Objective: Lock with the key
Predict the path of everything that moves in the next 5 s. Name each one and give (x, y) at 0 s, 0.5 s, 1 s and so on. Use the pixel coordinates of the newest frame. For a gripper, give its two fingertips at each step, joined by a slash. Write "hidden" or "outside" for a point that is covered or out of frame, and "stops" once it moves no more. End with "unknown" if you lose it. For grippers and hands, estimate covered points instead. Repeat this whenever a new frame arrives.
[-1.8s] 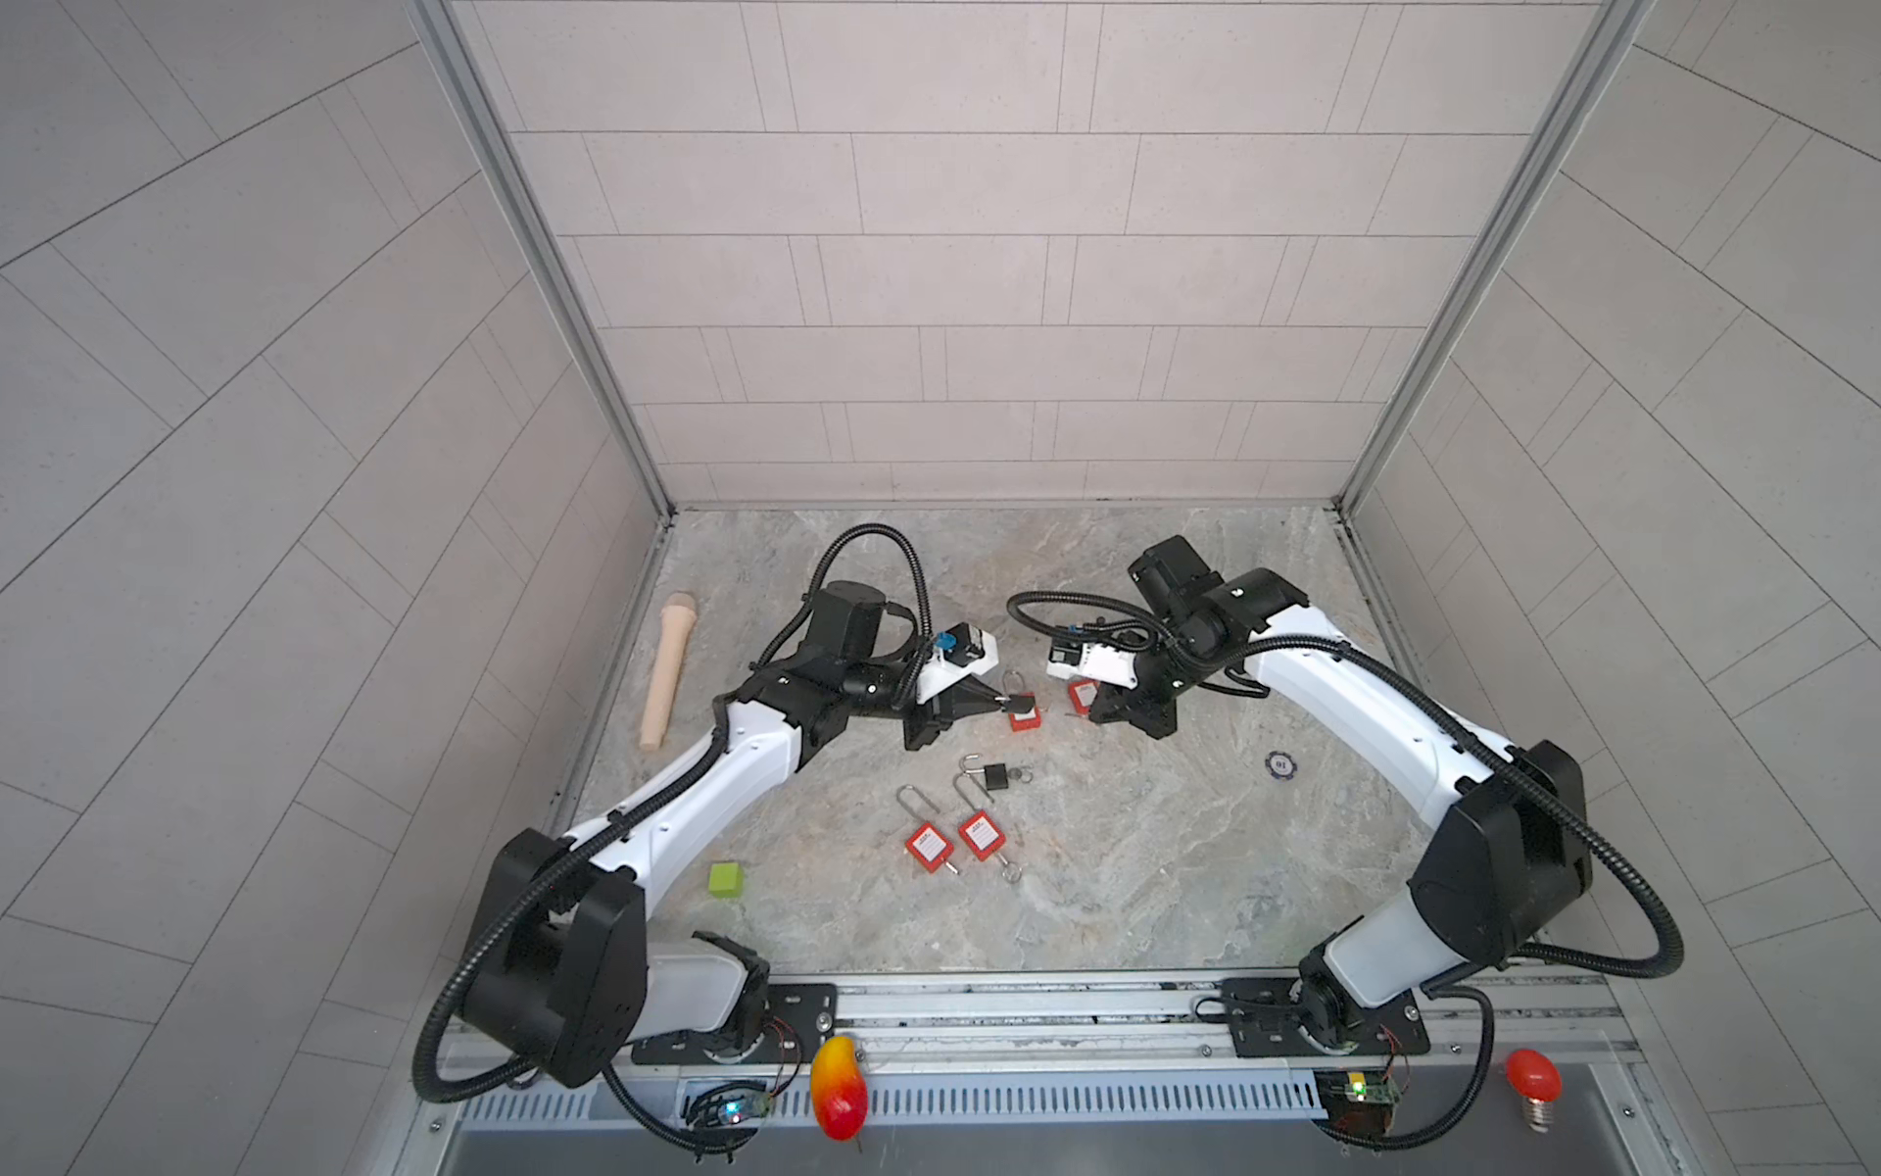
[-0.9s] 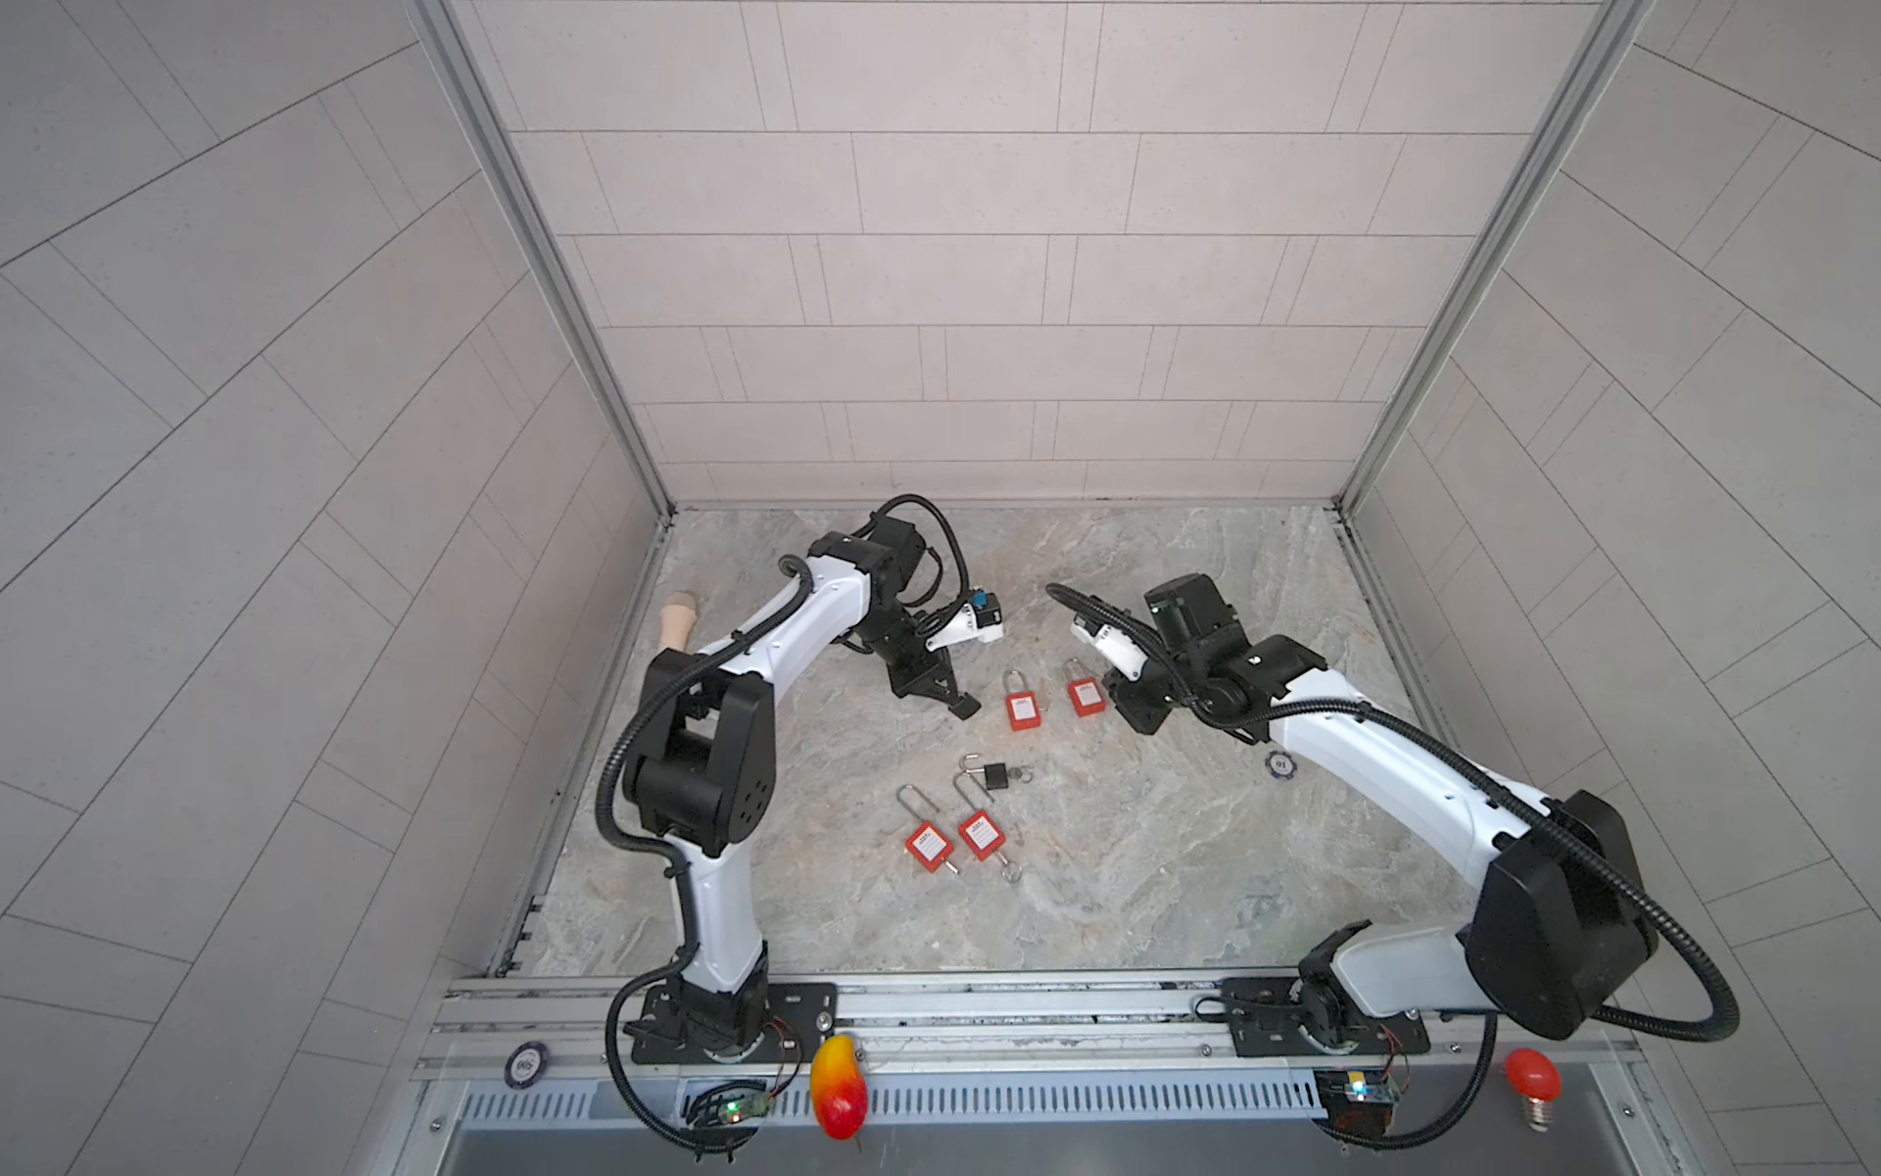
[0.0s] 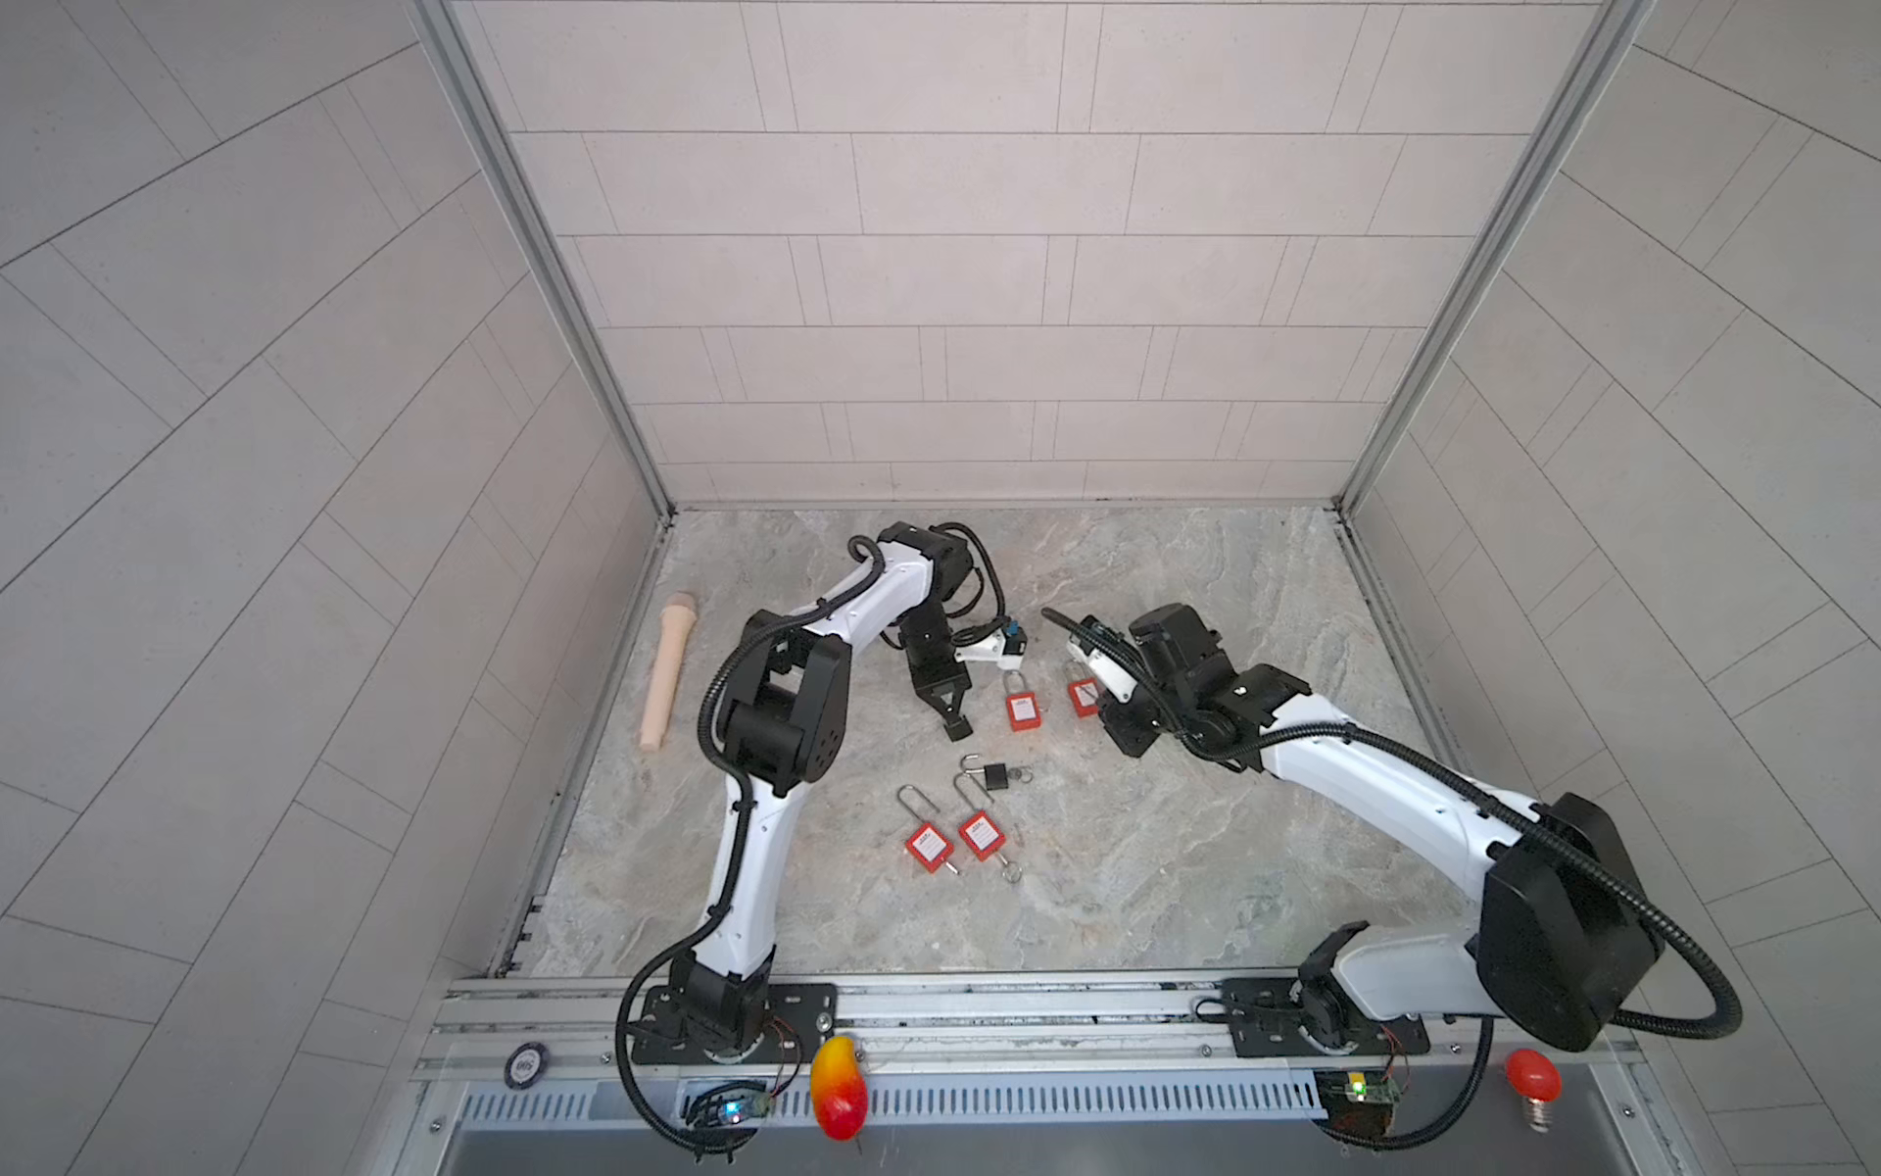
left gripper: (958, 714)/(949, 717) (968, 694)/(953, 699) (977, 673)/(958, 682) (894, 631)/(870, 661) (865, 636)/(846, 666) (864, 643)/(846, 667) (869, 646)/(851, 670) (868, 651)/(852, 672) (867, 653)/(852, 673) (867, 655)/(852, 676) (892, 679)/(870, 704)
right gripper: (1099, 709)/(1117, 738) (1084, 717)/(1102, 746) (1069, 725)/(1087, 754) (1002, 729)/(1019, 759) (962, 727)/(982, 751) (955, 724)/(976, 747) (983, 756)/(995, 775) (988, 766)/(995, 786) (988, 767)/(993, 788) (990, 772)/(996, 790) (1003, 743)/(1005, 761)

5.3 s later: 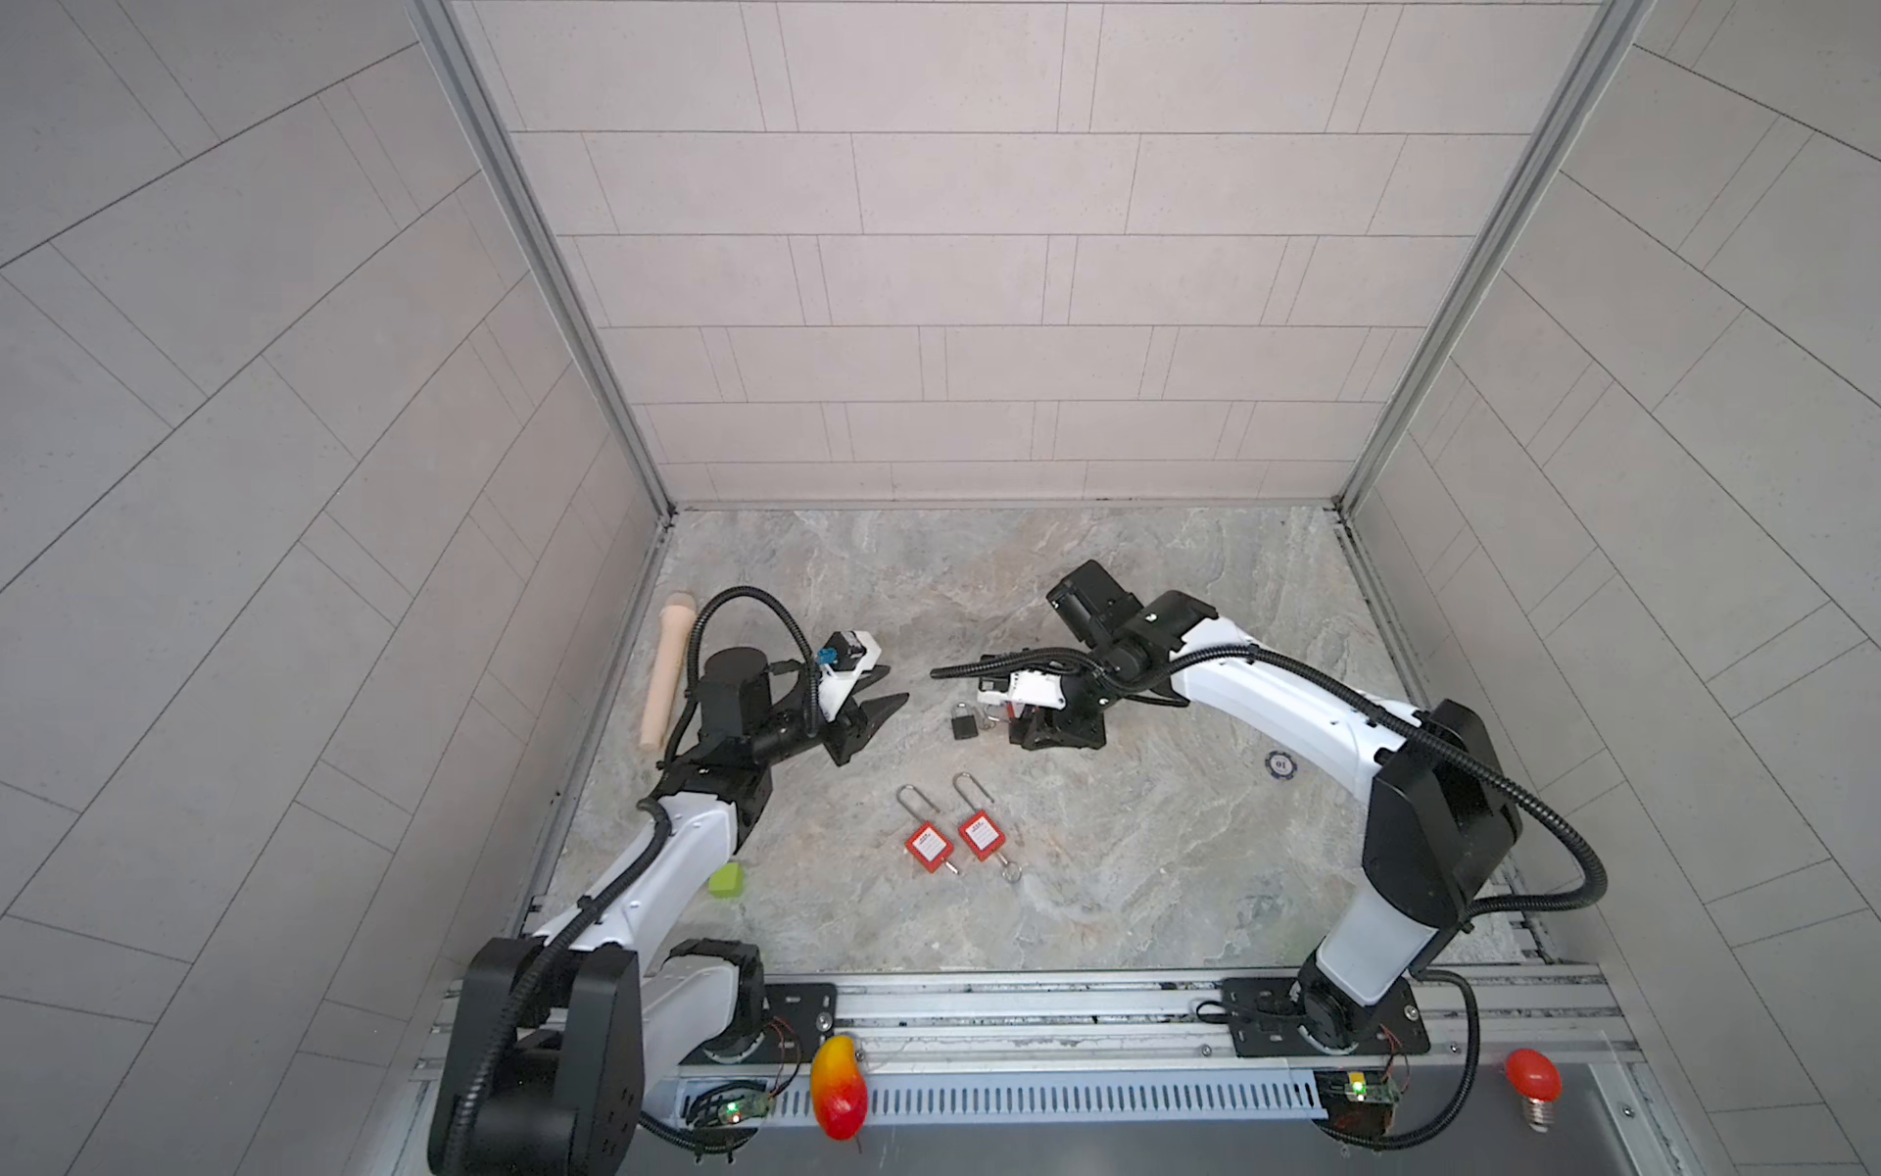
left gripper: (908, 694)/(882, 723) (952, 717)/(937, 739) (975, 721)/(965, 742) (985, 723)/(980, 740) (989, 721)/(986, 734) (994, 714)/(991, 723) stops

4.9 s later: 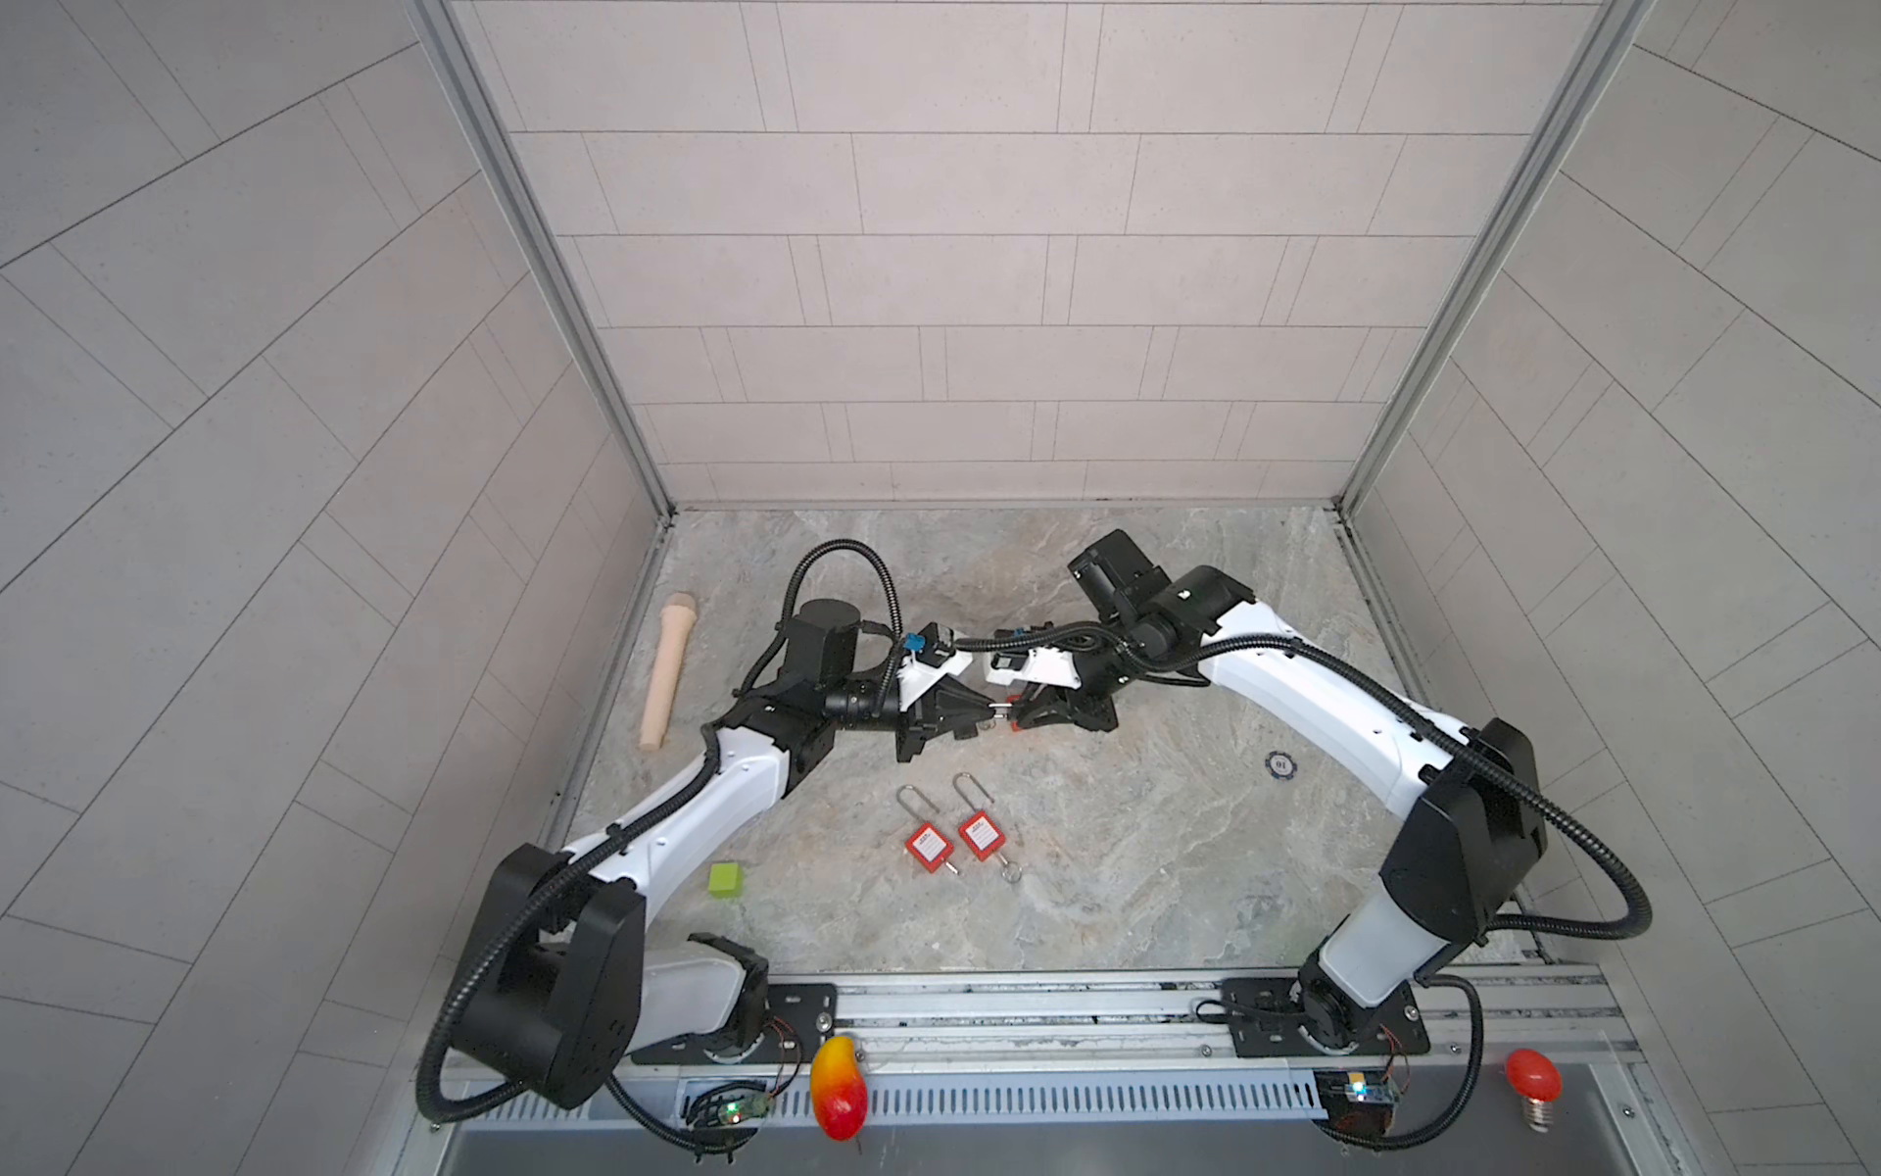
small black padlock: (999, 709) (1003, 704) (1008, 697) (1006, 699) (1004, 703) (1002, 706) (999, 706) (987, 705) (953, 707) (906, 749) (898, 742)
left gripper: (996, 706)/(993, 714) (1000, 701)/(998, 710) (1004, 694)/(1001, 703) (996, 696)/(993, 705) (992, 698)/(989, 707) (991, 700)/(988, 709) (988, 700)/(985, 709) (976, 699)/(973, 709) (942, 700)/(938, 711) (901, 734)/(892, 742) (898, 728)/(889, 733)
right gripper: (1011, 706)/(1017, 723) (1012, 704)/(1017, 719) (1018, 697)/(1023, 712) (1040, 699)/(1040, 716) (1038, 700)/(1038, 714) (1023, 703)/(1026, 714) (1020, 700)/(1023, 711) (1039, 698)/(1039, 711) (1059, 687)/(1063, 705) (1055, 661)/(1074, 691) (1067, 662)/(1079, 694)

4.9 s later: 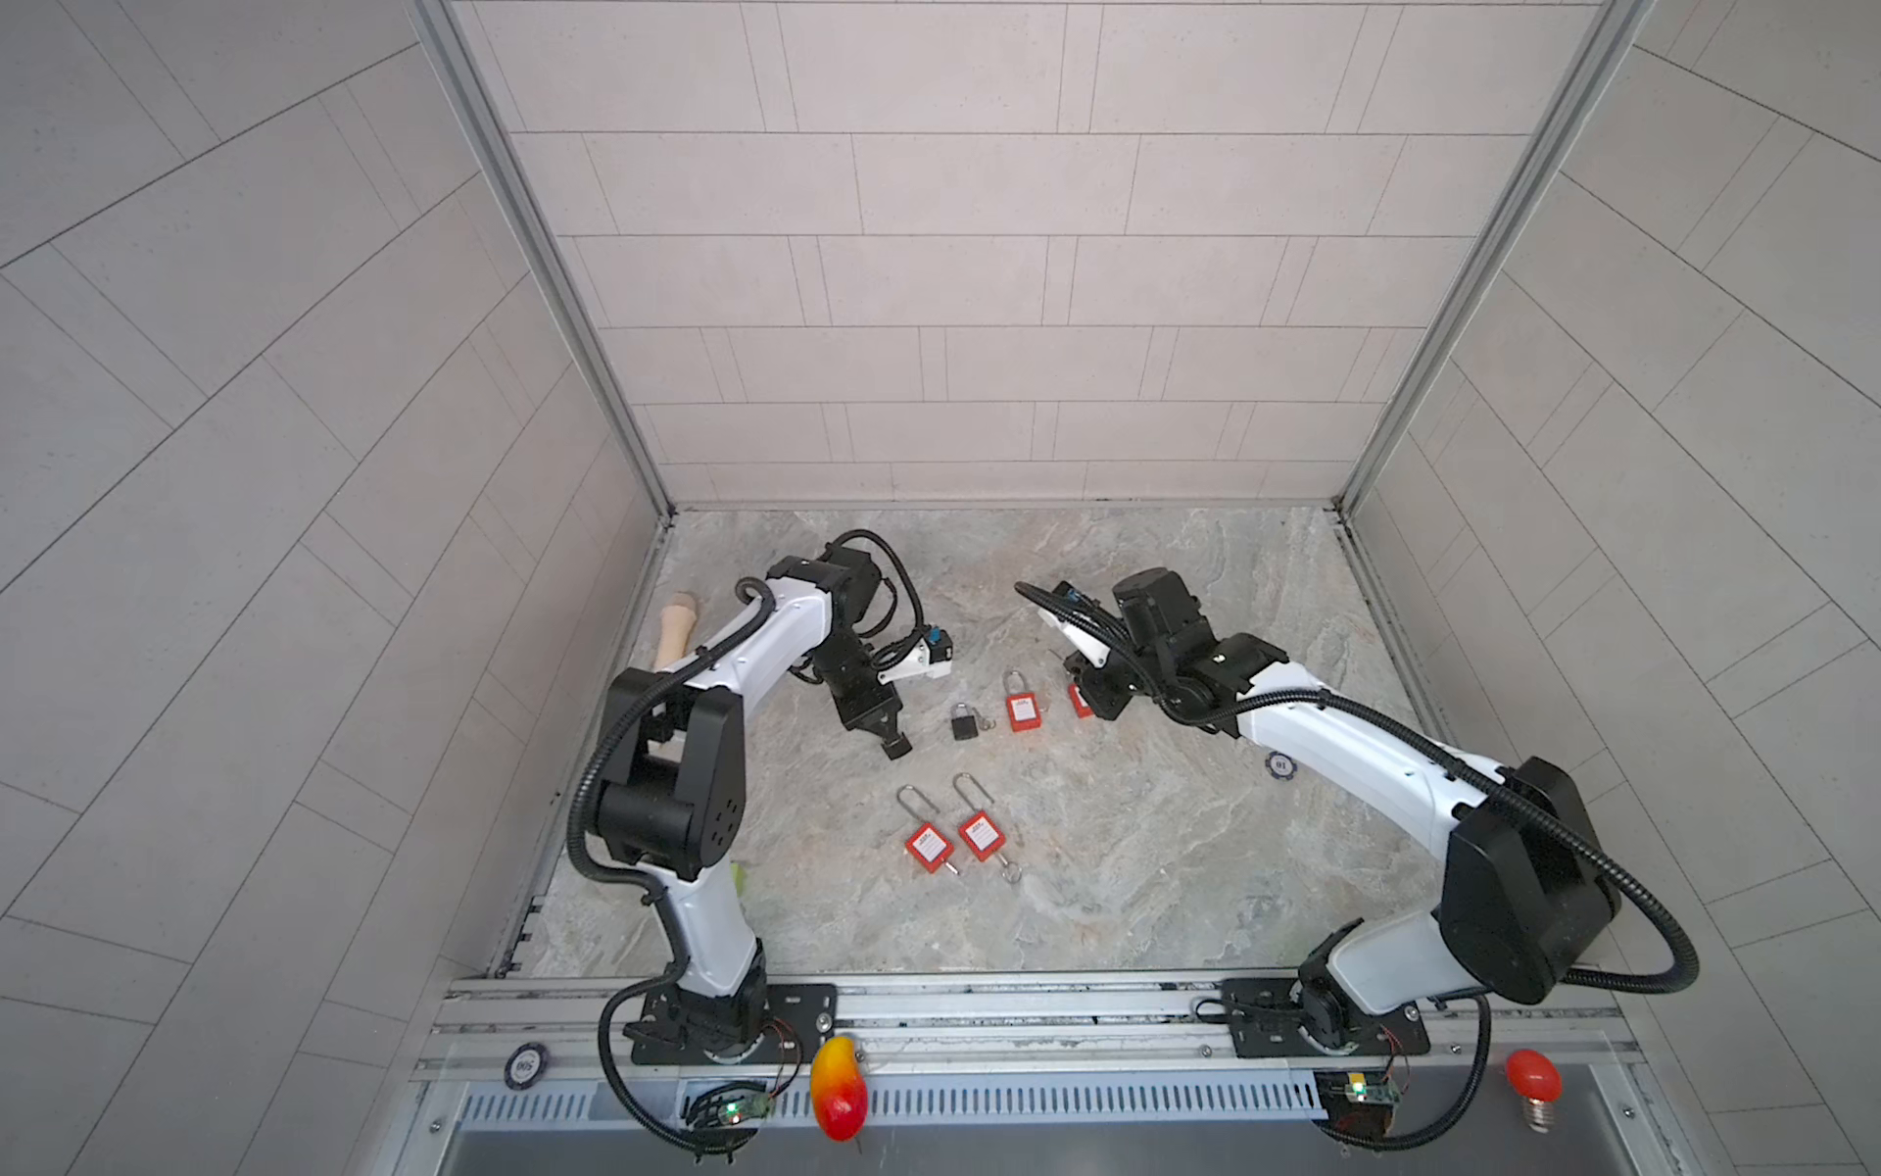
left gripper: (896, 729)/(888, 735) (904, 722)/(893, 726) (911, 714)/(899, 717) (922, 711)/(906, 714) (932, 703)/(908, 706) (861, 635)/(835, 656) (811, 656)/(796, 694) (811, 666)/(799, 698) (829, 673)/(813, 704) (853, 678)/(836, 706) (863, 681)/(845, 708)
right gripper: (1067, 661)/(1079, 694) (1065, 664)/(1079, 697) (1064, 667)/(1079, 700) (1051, 675)/(1069, 708) (1040, 682)/(1061, 717) (985, 703)/(1002, 735) (929, 711)/(946, 744) (918, 714)/(936, 744) (938, 741)/(958, 770) (965, 820)/(990, 850) (961, 847)/(985, 874)

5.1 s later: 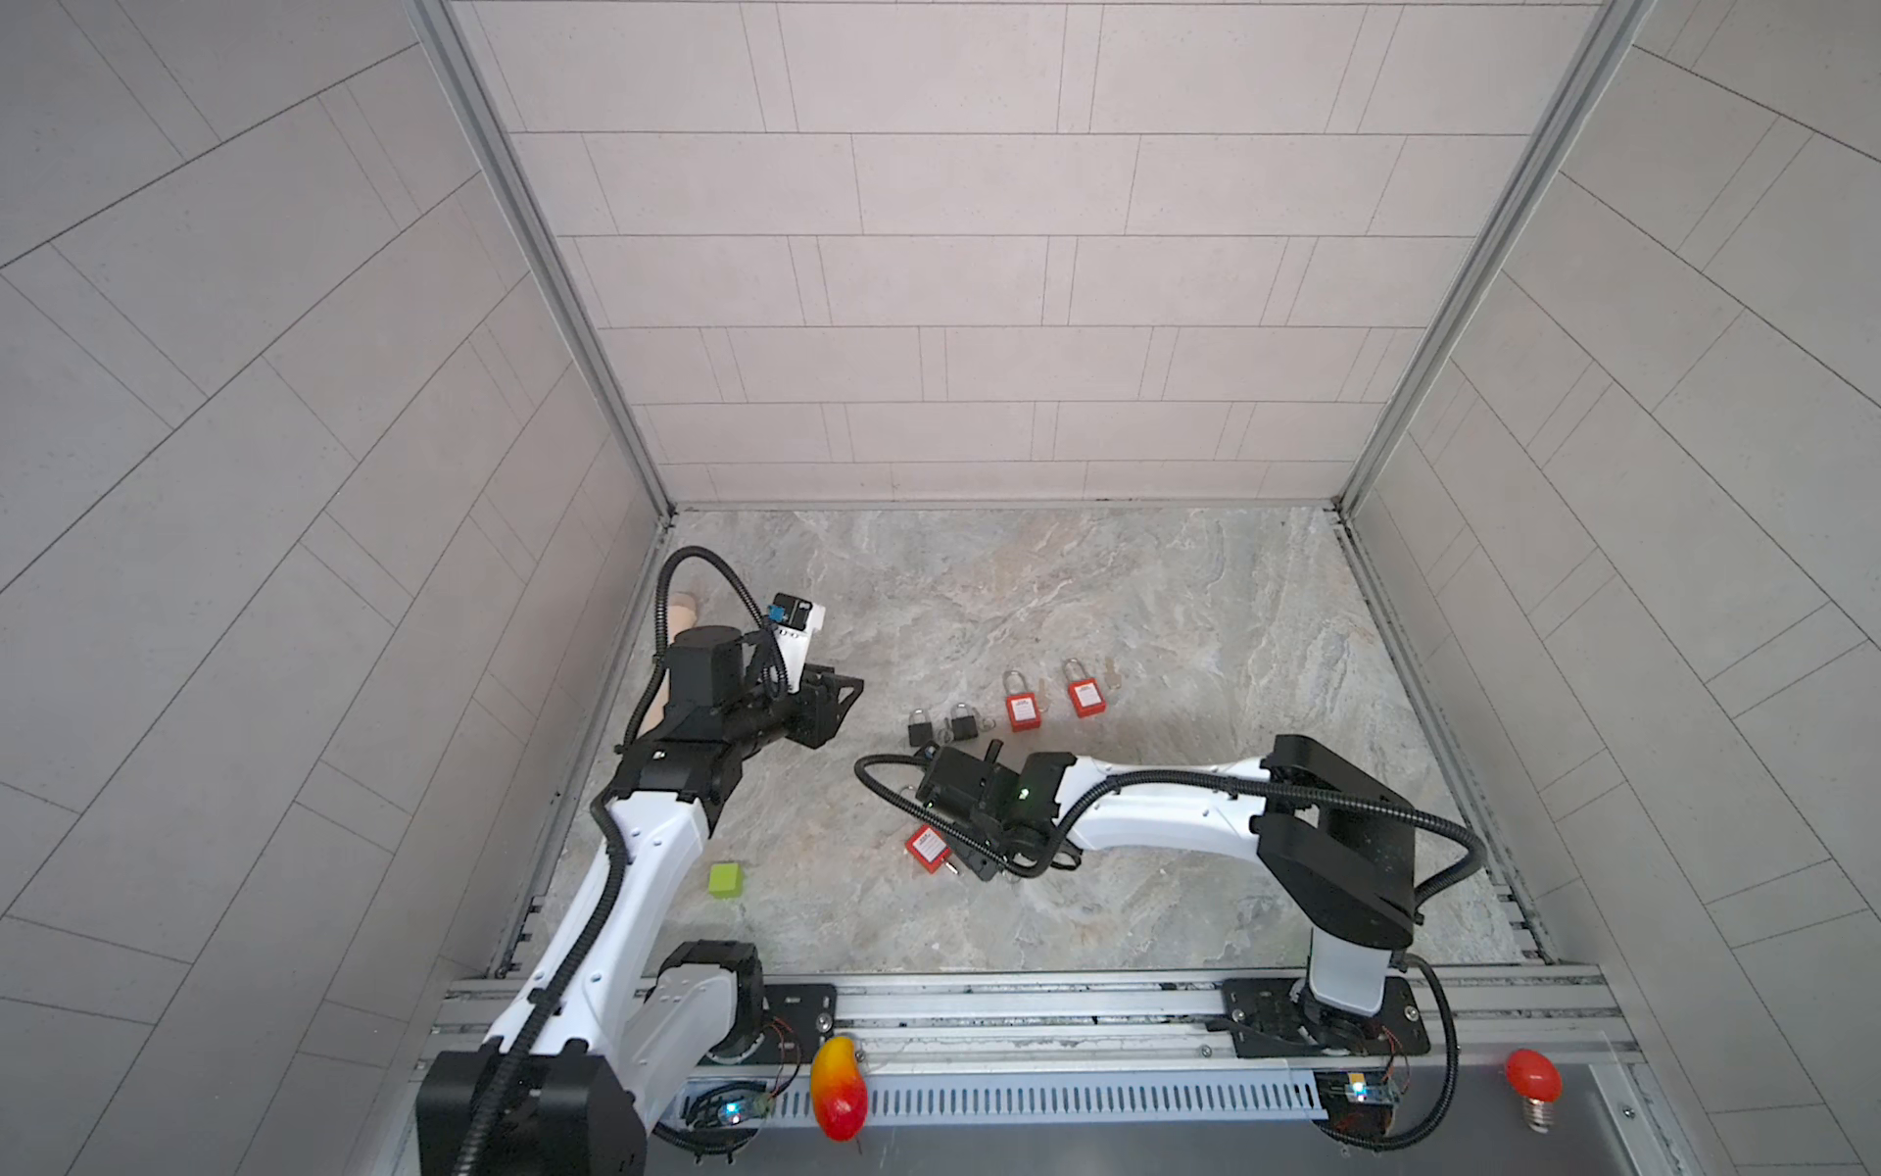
left gripper: (864, 682)/(846, 709) (865, 683)/(848, 710) (883, 695)/(874, 718) (924, 718)/(934, 735) (960, 715)/(974, 731) (968, 706)/(979, 729) (975, 710)/(979, 731) (984, 714)/(984, 731) (1000, 714)/(997, 726) stops
right gripper: (958, 850)/(982, 876) (959, 851)/(986, 880) (987, 820)/(1009, 845) (1044, 744)/(1047, 768) (1030, 723)/(1027, 747) (1024, 721)/(1021, 747) (1031, 726)/(1028, 751) (1043, 728)/(1040, 753) (1061, 723)/(1055, 752) stops

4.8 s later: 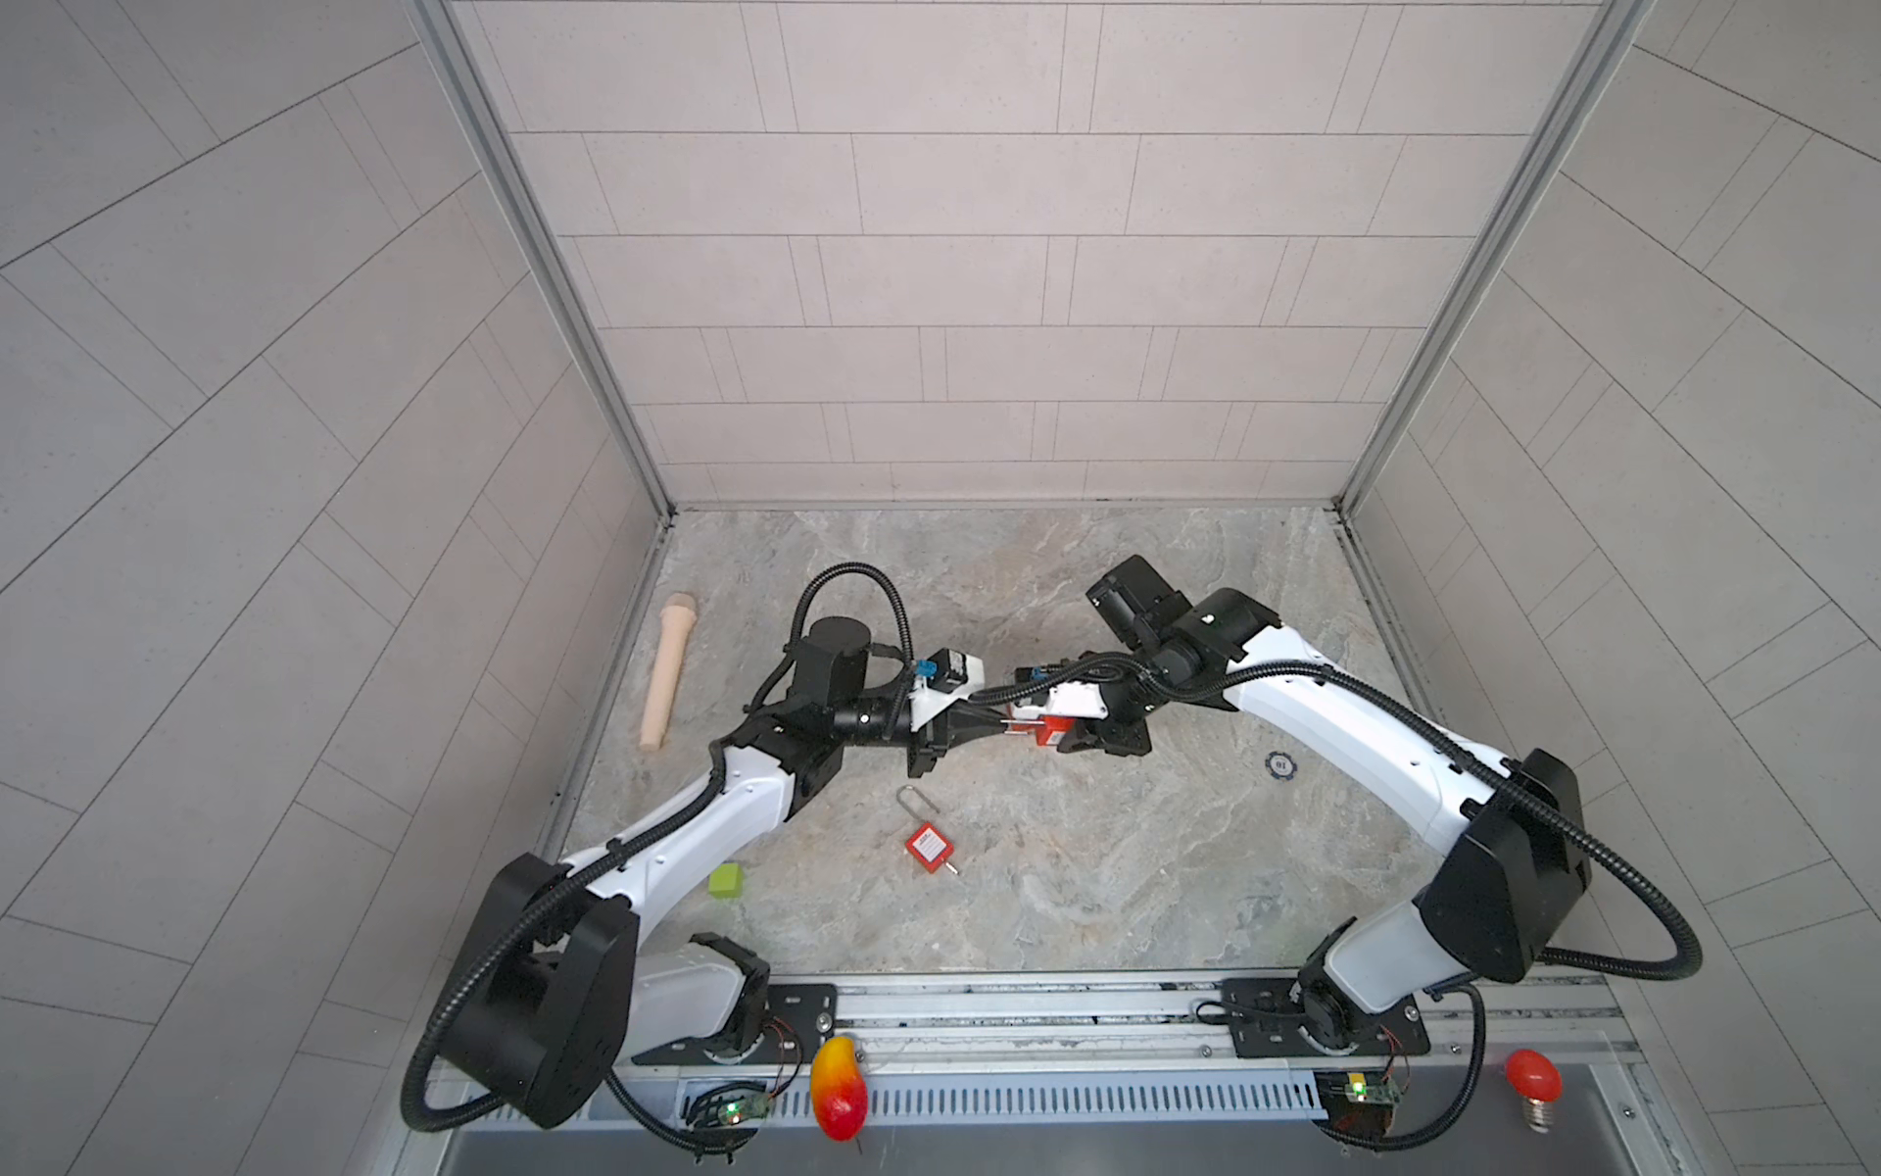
right gripper: (1064, 723)/(1058, 747) (1064, 723)/(1058, 747) (1055, 723)/(1049, 747) (1077, 714)/(1069, 742) (1099, 705)/(1088, 736) (1103, 694)/(1102, 720) (1092, 694)/(1087, 716) stops

